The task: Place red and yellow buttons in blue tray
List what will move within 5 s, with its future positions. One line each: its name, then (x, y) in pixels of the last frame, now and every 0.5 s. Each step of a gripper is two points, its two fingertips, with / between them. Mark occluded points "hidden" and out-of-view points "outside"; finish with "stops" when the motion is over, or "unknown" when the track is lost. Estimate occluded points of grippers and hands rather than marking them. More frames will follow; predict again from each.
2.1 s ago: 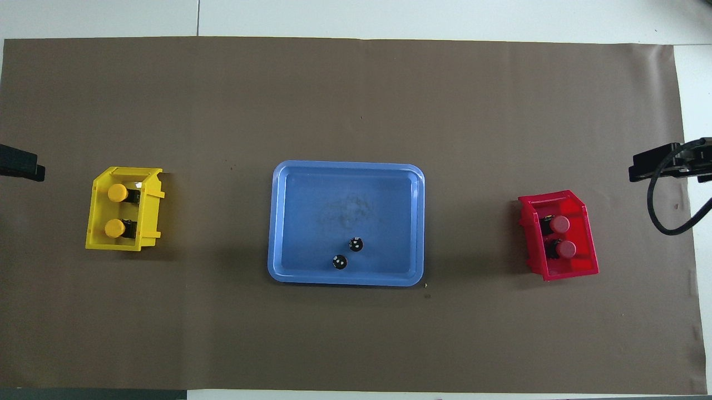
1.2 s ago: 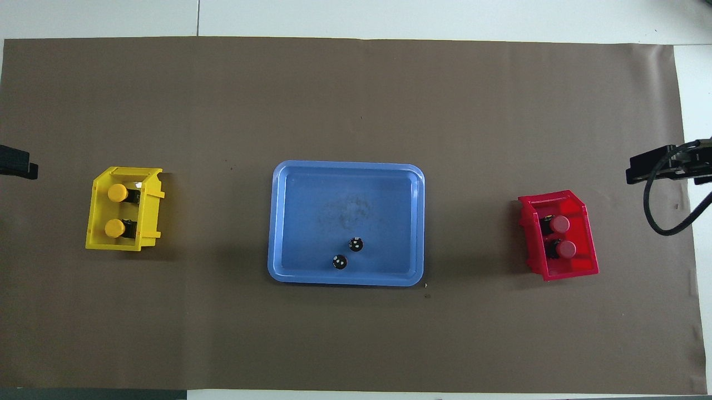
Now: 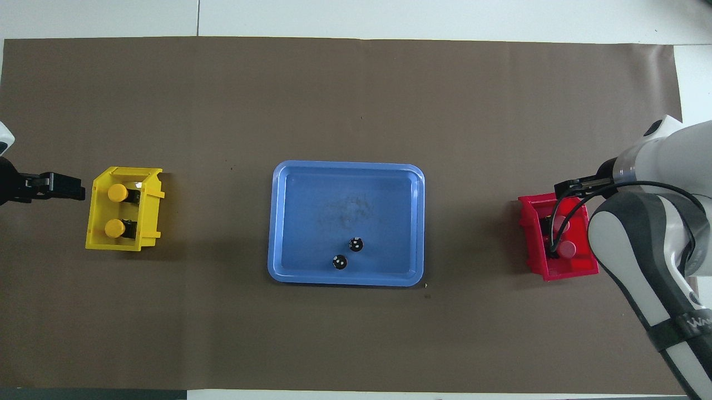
red push button: (556, 224) (556, 224) (556, 224) (556, 224) (556, 224) (562, 217) (549, 167) (385, 177) hidden hidden (364, 203)
yellow push button: (119, 228) (119, 228) (119, 228) (119, 228) (119, 228) (119, 228) (116, 222) (92, 207) (162, 197) (206, 193) (248, 196)
robot's left gripper: (78, 192)/(26, 195) (94, 200)/(53, 203) (113, 206)/(77, 209) (123, 214)/(89, 217) (130, 220)/(96, 222) (127, 223)/(103, 225) (121, 217)/(102, 219) (89, 200)/(67, 203) (166, 188)/(145, 192) (212, 183)/(192, 189) (263, 187)/(244, 192)
robot's right gripper: (595, 188)/(560, 192) (576, 204)/(547, 207) (572, 210)/(544, 215) (572, 214)/(545, 220) (567, 220)/(548, 224) (574, 214)/(555, 218) (569, 161)/(546, 164) (400, 170)/(379, 170) (362, 193)/(343, 192) (374, 200)/(356, 200) (388, 186)/(354, 184)

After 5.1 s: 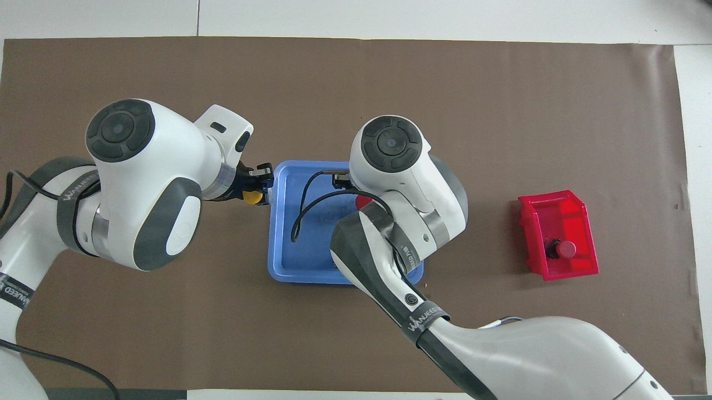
red push button: (562, 249) hidden (562, 249) (562, 249) (562, 249) (562, 249) (562, 249) (566, 243) (502, 209) (427, 197) (406, 198)
yellow push button: (256, 197) (312, 206) (327, 207) stops
robot's left gripper: (273, 187)/(254, 193) (316, 197)/(297, 202) (334, 199)/(317, 204) (337, 196)/(320, 201) (345, 190)/(311, 200) (298, 181)/(252, 196) (160, 171)/(108, 182) (82, 173)/(30, 180) (80, 176)/(27, 178) (112, 185)/(67, 186) (122, 187)/(85, 189)
robot's right gripper: (403, 176)/(369, 173) (552, 181)/(514, 183) (607, 221)/(574, 230) (591, 228)/(561, 236) (580, 238)/(551, 246) (577, 243)/(551, 250) (574, 247)/(551, 253) (577, 245)/(559, 250) (511, 200)/(490, 202) (432, 194)/(413, 193) (423, 193)/(405, 193)

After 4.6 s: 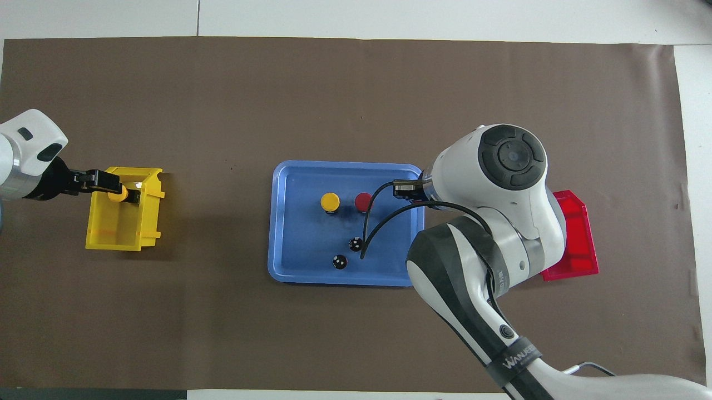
yellow push button: (122, 193) (122, 193) (122, 193) (122, 193) (120, 193) (97, 192) (154, 193) (240, 196) (284, 206) (294, 203) (300, 202)
robot's left gripper: (116, 186)/(74, 188) (124, 186)/(88, 188) (127, 185)/(94, 187) (132, 188)/(100, 189) (126, 189)/(108, 190) (107, 186)/(87, 187) (121, 177)/(99, 180) (254, 186)/(233, 192) (290, 197)/(271, 202) (300, 194)/(282, 199) (305, 195)/(288, 198)
robot's right gripper: (429, 195)/(410, 194) (418, 196)/(400, 195) (409, 203)/(391, 203) (413, 203)/(387, 203) (456, 176)/(411, 172) (592, 149)/(538, 142) outside/(654, 162) outside/(655, 177) outside/(674, 173) stops

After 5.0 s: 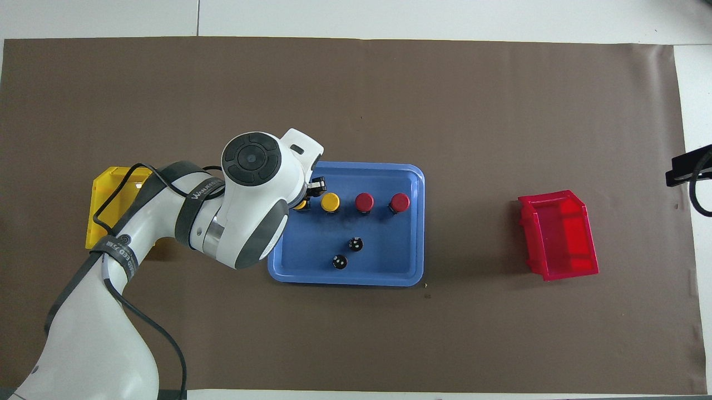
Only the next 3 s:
robot's left gripper: (305, 195)/(288, 198) (312, 192)/(280, 199) (282, 176)/(235, 187) (172, 154)/(118, 166) (107, 167)/(50, 176) (66, 171)/(8, 176) (62, 170)/(3, 171)

